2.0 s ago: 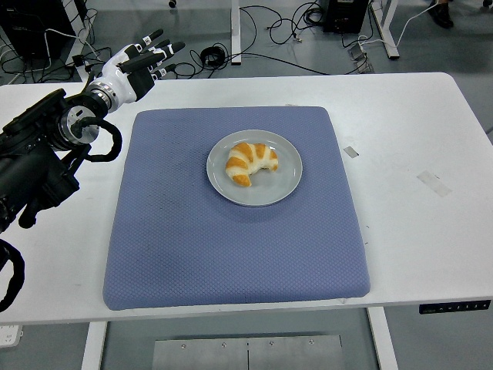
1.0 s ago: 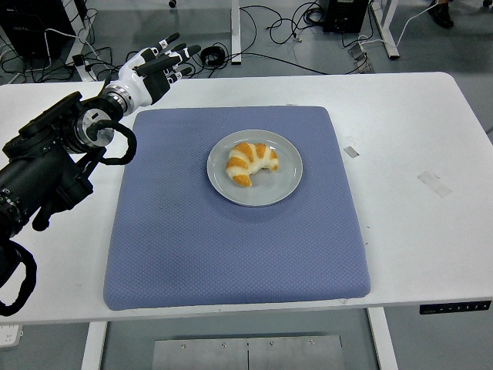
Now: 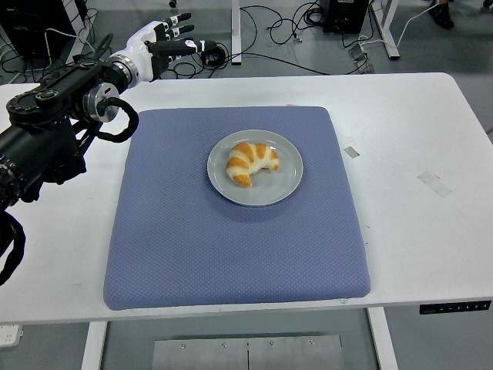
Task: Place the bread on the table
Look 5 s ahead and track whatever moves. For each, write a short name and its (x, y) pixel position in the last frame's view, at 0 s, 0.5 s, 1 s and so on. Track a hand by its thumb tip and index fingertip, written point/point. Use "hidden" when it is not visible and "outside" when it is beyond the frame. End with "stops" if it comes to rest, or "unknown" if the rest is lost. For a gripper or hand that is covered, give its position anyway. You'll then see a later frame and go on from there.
croissant bread: (251, 162) (251, 162) (251, 162) (251, 162) (251, 162) (251, 162) (251, 163) (249, 166) (237, 154) (199, 97) (175, 112)
black and white robot hand: (216, 45)/(190, 15) (224, 91)/(210, 45) (243, 133)/(246, 81) (238, 162)/(251, 111) (257, 171)/(269, 122) (257, 171)/(268, 131) (257, 170)/(267, 137) (256, 169)/(265, 142) (243, 153)/(250, 135) (205, 95)/(208, 76) (181, 110)/(185, 92)

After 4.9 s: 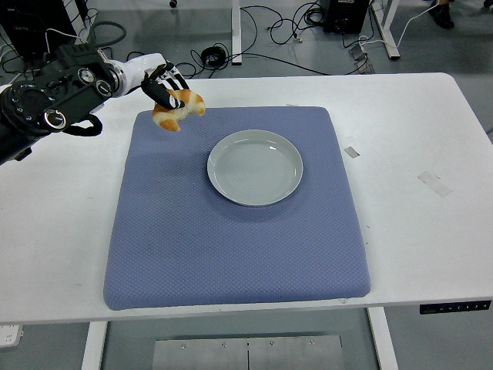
croissant bread: (177, 107) (165, 127) (172, 133) (174, 135) stops
black and white robot hand: (183, 106)/(187, 88) (172, 125)/(178, 109) (179, 130)/(184, 115) (180, 133)/(186, 118) (182, 137)/(188, 121) (182, 138)/(188, 119) (188, 133)/(193, 90) (207, 88)/(197, 40) (193, 65)/(171, 37) (182, 45)/(161, 36) (171, 12)/(150, 5)

